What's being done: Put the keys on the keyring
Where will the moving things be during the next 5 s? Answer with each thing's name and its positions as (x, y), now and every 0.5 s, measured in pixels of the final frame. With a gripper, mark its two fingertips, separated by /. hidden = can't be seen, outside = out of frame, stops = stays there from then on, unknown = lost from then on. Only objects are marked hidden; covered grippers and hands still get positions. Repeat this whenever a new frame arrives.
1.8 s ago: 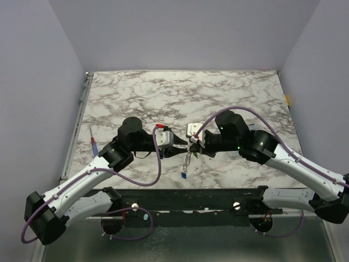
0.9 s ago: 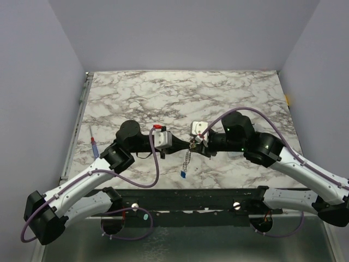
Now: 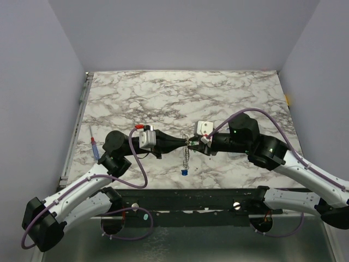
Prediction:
metal keyring plate with small rings: (185, 152) (186, 151) (184, 150) (180, 150) (182, 152) (188, 155) (189, 158) stops
key with blue tag: (184, 172) (188, 172) (182, 172) (173, 172) (177, 170) (189, 174) (189, 177) (186, 176) (185, 176) (187, 176) (188, 178)
robot's left gripper: (187, 142)/(187, 142) (186, 140)/(186, 140) (186, 140)/(186, 140) (186, 141)/(186, 141) (184, 137)/(185, 143) (185, 137)/(186, 147) (188, 142)/(188, 151) (189, 144)/(189, 154) (186, 137)/(187, 148) (190, 139)/(191, 147) (191, 146)/(191, 151)
robot's right gripper: (188, 145)/(189, 139) (188, 146)/(190, 137) (187, 146)/(188, 136) (184, 142)/(184, 142) (185, 142)/(185, 142) (190, 149)/(190, 149) (189, 150)/(189, 150) (188, 151)/(188, 151) stops

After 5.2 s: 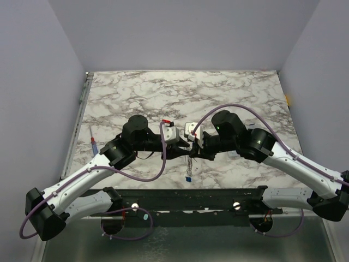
metal keyring plate with small rings: (189, 159) (189, 159) (187, 160) (188, 158) (189, 157) (189, 156) (186, 151) (186, 150) (185, 150) (182, 149) (179, 145)
key with blue tag: (189, 179) (189, 179) (187, 180) (188, 177) (189, 176) (190, 176) (187, 169) (188, 167) (189, 169) (184, 169) (177, 163)
robot's left gripper: (190, 146)/(191, 153) (190, 144)/(191, 154) (187, 147)/(187, 156) (190, 146)/(190, 155) (189, 146)/(190, 149) (190, 147)/(190, 147) (186, 137)/(186, 137) (185, 136)/(185, 136) (185, 137)/(185, 137) (181, 134)/(181, 134) (179, 132)/(179, 132)
robot's right gripper: (190, 154)/(190, 154) (190, 154)/(190, 154) (189, 152)/(189, 152) (188, 152)/(188, 152) (188, 151)/(188, 151) (189, 150)/(189, 149) (189, 151)/(190, 139) (190, 146)/(191, 135) (187, 139)/(188, 138) (184, 135)/(184, 135) (183, 139)/(184, 130)

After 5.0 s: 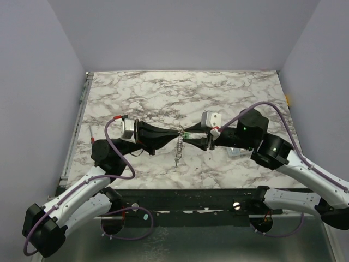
metal keyring plate with small rings: (179, 145) (178, 146) (177, 146) (177, 146) (177, 147) (178, 149) (180, 151) (181, 152) (181, 153) (182, 155) (185, 158)
key with blue tag: (177, 163) (171, 168) (177, 170) (175, 172) (174, 171) (172, 170) (171, 169) (174, 167) (174, 169) (175, 173) (179, 177)
key with green tag: (186, 135) (185, 137) (184, 138) hidden hidden hidden (189, 146) (189, 148) stops
robot's left gripper: (179, 132)/(179, 132) (178, 132)/(178, 132) (178, 132)/(178, 132) (178, 132)/(178, 132) (178, 133)/(178, 133) (179, 131)/(179, 136) (178, 132)/(179, 138) (179, 136)/(180, 144) (181, 139)/(182, 143) (180, 139)/(180, 144) (182, 143)/(182, 143)
robot's right gripper: (183, 139)/(184, 130) (183, 140)/(184, 131) (181, 140)/(182, 132) (179, 138)/(180, 135) (179, 136)/(179, 136) (181, 137)/(181, 137) (183, 139)/(183, 139) (183, 141)/(183, 141) (183, 142)/(183, 142) stops

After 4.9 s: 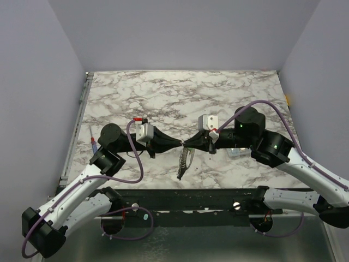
metal keyring plate with small rings: (185, 158) (186, 157) (186, 156) (186, 153) (183, 144) (180, 138) (178, 138) (175, 138) stops
key with blue tag: (179, 177) (179, 175) (181, 175) (183, 174) (177, 164) (174, 156) (171, 156) (166, 156) stops
key with green tag: (191, 150) (190, 149) (190, 147) (189, 144) (187, 142) (184, 136) (182, 133) stops
robot's left gripper: (182, 143)/(182, 143) (182, 143)/(182, 143) (183, 143)/(183, 143) (182, 141)/(182, 141) (181, 136)/(181, 136) (178, 129)/(178, 129) stops
robot's right gripper: (183, 144)/(183, 144) (184, 140)/(184, 140) (182, 141)/(183, 140) (185, 146)/(186, 134) (188, 147)/(191, 136) (184, 142)/(189, 132) (181, 134)/(184, 130) (181, 134)/(181, 133) (181, 143)/(186, 134) (177, 141)/(180, 134) (178, 138)/(182, 130)

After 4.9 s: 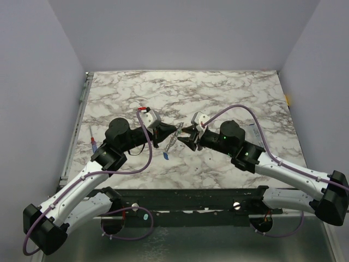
metal keyring plate with small rings: (174, 137) (174, 137) (174, 137) (174, 137) (176, 141) (171, 138) (157, 120) (167, 136) (173, 144) stops
key with blue tag: (166, 156) (164, 155) (165, 155) (166, 155) (169, 156) (164, 152) hidden (153, 146) stops
key with green tag: (179, 133) (179, 134) (180, 134) (180, 135) (182, 132) (176, 125) (164, 115) hidden hidden (188, 162) (188, 162)
key with yellow tag: hidden (182, 130) (184, 126) (184, 129) (185, 138) hidden hidden (185, 158) hidden (188, 155) (188, 155)
robot's left gripper: (177, 128)/(177, 128) (177, 128)/(177, 128) (177, 128)/(177, 128) (177, 128)/(177, 128) (174, 125)/(177, 130) (161, 115)/(171, 126) (125, 102)/(144, 107) (124, 102)/(143, 106) (125, 103)/(143, 106) (122, 103)/(144, 107) (103, 107)/(127, 105)
robot's right gripper: (178, 138)/(181, 130) (177, 138)/(182, 129) (178, 136)/(181, 130) (178, 136)/(178, 136) (181, 133)/(181, 133) (176, 126)/(176, 126) (159, 112)/(159, 111) (186, 154)/(186, 154) (186, 161)/(197, 151) (187, 126)/(205, 118) (201, 108)/(220, 101)

